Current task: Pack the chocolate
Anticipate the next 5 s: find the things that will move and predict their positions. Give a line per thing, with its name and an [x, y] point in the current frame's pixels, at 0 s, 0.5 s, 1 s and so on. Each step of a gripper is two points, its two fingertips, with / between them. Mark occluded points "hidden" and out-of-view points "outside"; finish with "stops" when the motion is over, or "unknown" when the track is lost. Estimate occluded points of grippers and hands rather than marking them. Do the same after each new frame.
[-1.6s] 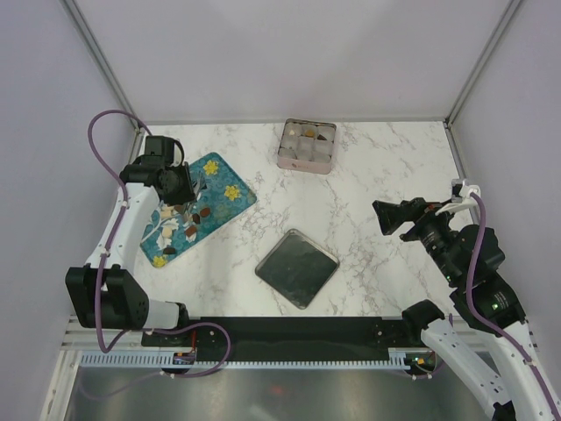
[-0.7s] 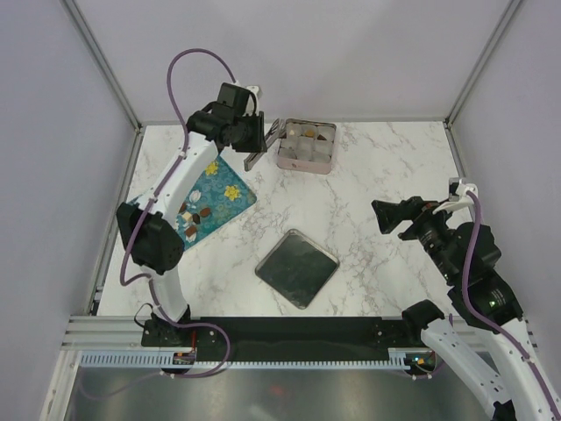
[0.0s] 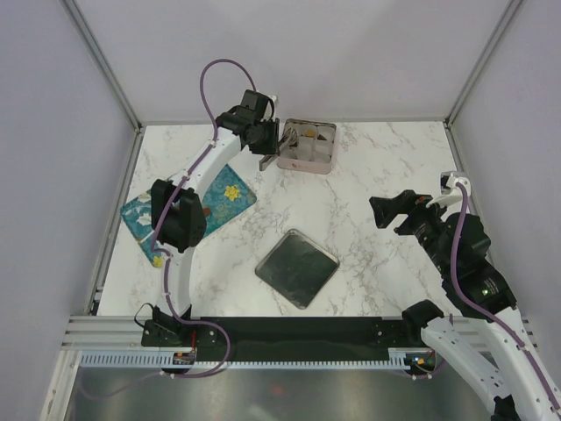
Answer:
metal tongs: [279, 149] [278, 147] [277, 146] [254, 148] [179, 191] [171, 198] [175, 204] [180, 206] [191, 201] [228, 181] [287, 152]
dark oval chocolate: hidden hidden hidden hidden hidden hidden hidden hidden [195, 183] [238, 163] [305, 133]
robot's left gripper: [272, 154]/[278, 154] [271, 150]/[280, 151] [268, 149]/[278, 150] [243, 151]/[255, 153] [174, 196]/[187, 193] [165, 208]/[179, 203] [171, 209]/[183, 205] [176, 208]/[185, 204] [185, 203]/[192, 201] [225, 177]/[233, 176] [278, 155]/[286, 155]

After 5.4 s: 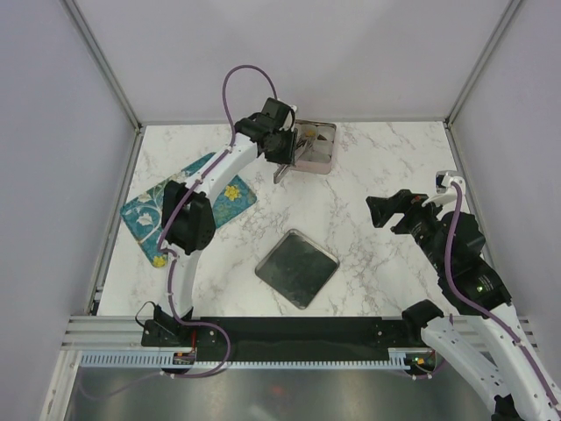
metal tongs: [294, 159] [294, 158] [293, 155] [286, 144] [226, 176] [186, 203] [193, 220] [199, 224] [199, 227] [200, 227] [207, 209]
brown oval chocolate: hidden hidden hidden [204, 212] [204, 212] [204, 212] hidden hidden hidden hidden [218, 194]
robot's left gripper: [286, 163]/[293, 164] [285, 160]/[293, 162] [284, 159]/[294, 161] [278, 147]/[289, 149] [226, 175]/[240, 177] [186, 211]/[201, 209] [191, 225]/[206, 224] [197, 226]/[209, 226] [193, 229]/[205, 229] [196, 230]/[205, 229] [206, 207]/[214, 206]

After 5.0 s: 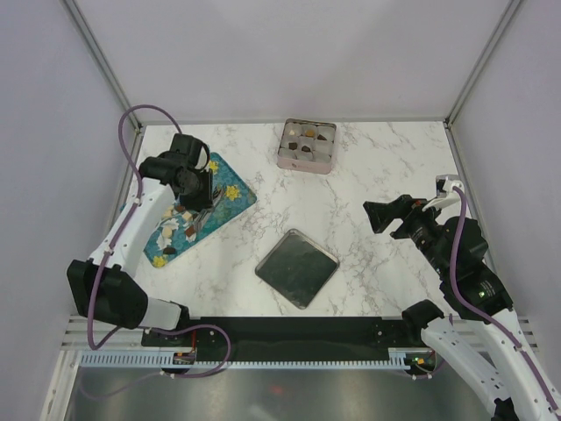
metal tongs: [207, 209] [272, 165] [304, 152] [307, 152] [306, 151] [305, 151] [278, 146] [191, 187] [174, 198] [174, 208] [176, 212]
brown oval chocolate: [218, 194] [291, 150] [324, 139] [327, 141] [327, 145] stops
robot's left gripper: [204, 210]/[212, 209] [264, 157]/[271, 158] [297, 156]/[303, 157] [300, 154]/[307, 156] [300, 156]/[308, 157] [297, 153]/[306, 155] [274, 147]/[283, 149] [191, 192]/[200, 191] [171, 202]/[180, 199] [170, 213]/[180, 210] [171, 218]/[182, 215]

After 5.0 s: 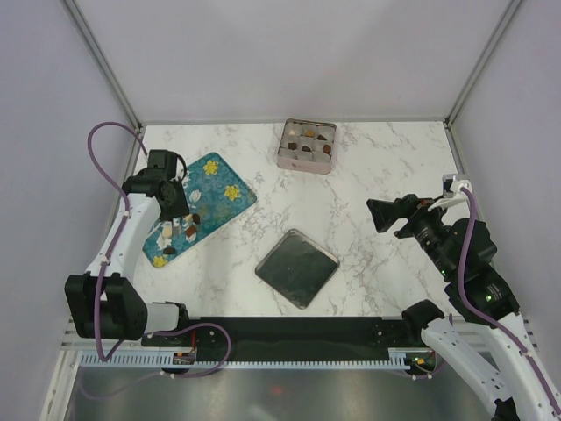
metal tongs: [176, 212] [170, 211] [174, 214] [177, 209] [187, 191] [247, 155] [278, 151] [277, 155] stops
brown oval chocolate: hidden hidden hidden hidden [199, 187] [261, 151] [292, 147] [290, 153] stops
robot's left gripper: [171, 218]/[182, 215] [165, 218]/[177, 215] [171, 221]/[182, 217] [175, 220]/[184, 218] [184, 197]/[191, 194] [239, 159]/[246, 159] [271, 153]/[277, 153] [269, 159]/[276, 159] stops

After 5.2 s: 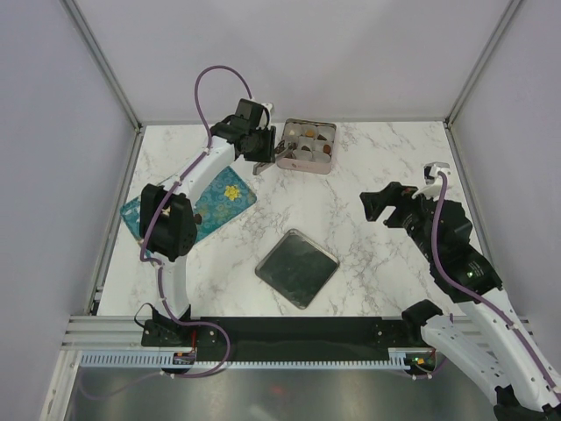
metal tongs: [274, 156] [237, 165] [175, 186] [164, 207] [168, 216] [167, 210] [166, 212] [168, 219] [167, 221] [167, 220] [171, 212]
robot's left gripper: [264, 160]/[274, 161] [252, 146]/[262, 146] [171, 193]/[184, 190] [153, 213]/[166, 208] [165, 217]/[174, 214] [162, 217]/[174, 212] [157, 221]/[169, 215] [164, 221]/[174, 217] [161, 225]/[172, 220] [164, 224]/[173, 220] [168, 213]/[175, 210]

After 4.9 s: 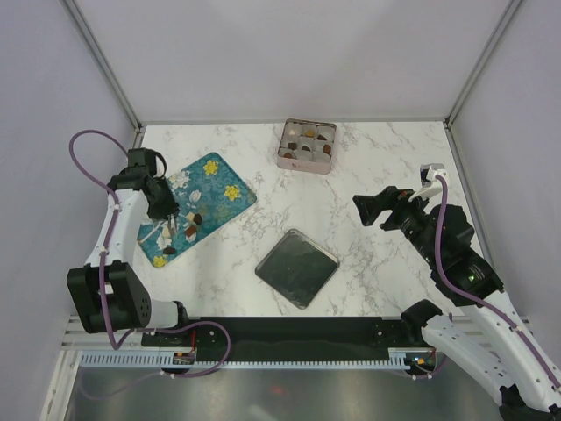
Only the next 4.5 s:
metal tongs: [169, 217] [218, 175] [280, 147] [286, 159] [288, 161] [254, 176] [210, 196] [185, 213] [188, 221] [189, 223]
white oval chocolate: hidden [229, 161] [300, 133] [304, 151] [305, 157] stops
robot's left gripper: [168, 217]/[175, 214] [217, 171]/[222, 170] [282, 153]/[288, 153] [281, 165]/[286, 165] [279, 164]/[286, 164] [270, 153]/[279, 153] [209, 187]/[222, 186] [181, 220]/[195, 218] [185, 225]/[197, 224] [187, 228]/[196, 227]

